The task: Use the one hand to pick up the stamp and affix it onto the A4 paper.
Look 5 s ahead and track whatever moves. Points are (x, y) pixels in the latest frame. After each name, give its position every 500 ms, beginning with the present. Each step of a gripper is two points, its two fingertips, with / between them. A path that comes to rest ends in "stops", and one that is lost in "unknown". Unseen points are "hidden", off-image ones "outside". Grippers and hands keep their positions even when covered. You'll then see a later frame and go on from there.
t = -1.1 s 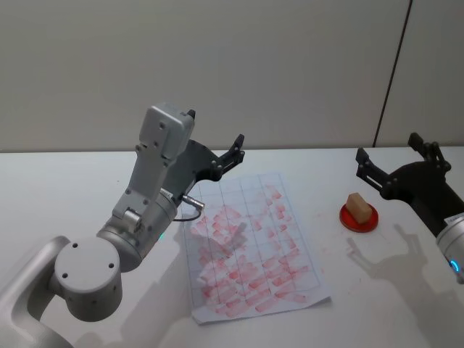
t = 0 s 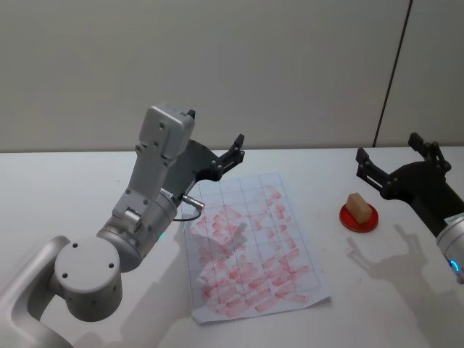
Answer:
wooden stamp block: (359, 208) (359, 208) (359, 208) (359, 208) (359, 208) (353, 204) (337, 195) (322, 186) (309, 187) (296, 194) (283, 201)
robot's right gripper: (357, 156)/(405, 140) (357, 161)/(405, 147) (352, 183)/(396, 169) (345, 202)/(386, 188) (348, 209)/(375, 200) (351, 209)/(361, 205) (345, 199)/(354, 195) (321, 183)/(329, 179) (296, 190)/(304, 186) (280, 198)/(288, 193) (278, 204)/(286, 200)

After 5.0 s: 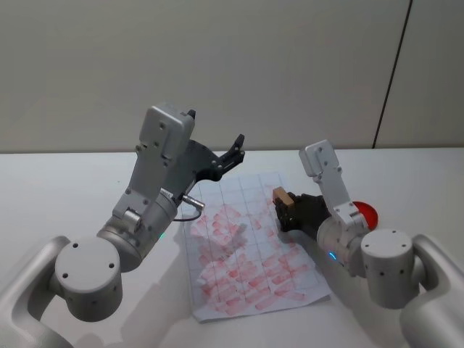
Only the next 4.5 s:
wooden stamp block: (283, 201) (285, 203) (296, 195) (323, 171) (350, 146) (376, 175) (373, 196) (366, 210) stops
robot's right gripper: (278, 204)/(286, 200) (280, 210)/(288, 206) (284, 206)/(292, 202) (297, 162)/(306, 159) (343, 149)/(353, 147) (368, 177)/(378, 175) (366, 199)/(376, 197) (357, 207)/(372, 204) (349, 196)/(383, 187) (364, 170)/(408, 158)

